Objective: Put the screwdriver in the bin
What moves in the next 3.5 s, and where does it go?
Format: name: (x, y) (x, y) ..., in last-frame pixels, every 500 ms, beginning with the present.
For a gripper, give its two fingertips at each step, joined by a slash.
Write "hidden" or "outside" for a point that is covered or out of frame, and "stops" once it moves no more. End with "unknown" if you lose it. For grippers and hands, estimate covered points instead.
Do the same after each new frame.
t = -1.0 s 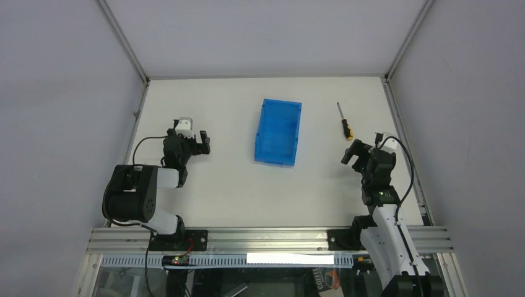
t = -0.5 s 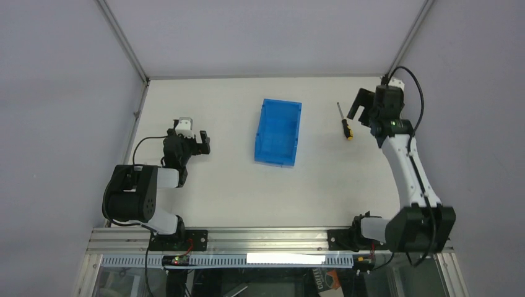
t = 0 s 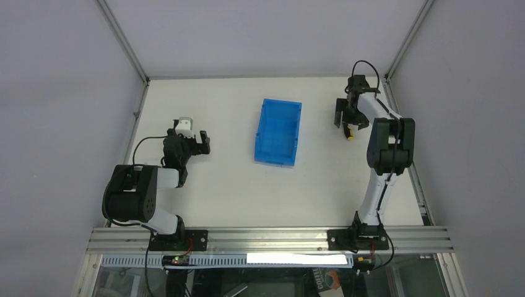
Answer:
black and yellow screwdriver: (345, 124) (350, 123) (345, 104) (293, 115) (278, 132) (279, 140) stops
right gripper: (337, 127)/(357, 129) (347, 128)/(353, 128) (341, 109)/(348, 110) (290, 120)/(298, 119) (276, 136)/(283, 135) (272, 141)/(286, 138) (268, 138)/(288, 134) (309, 123)/(331, 126)

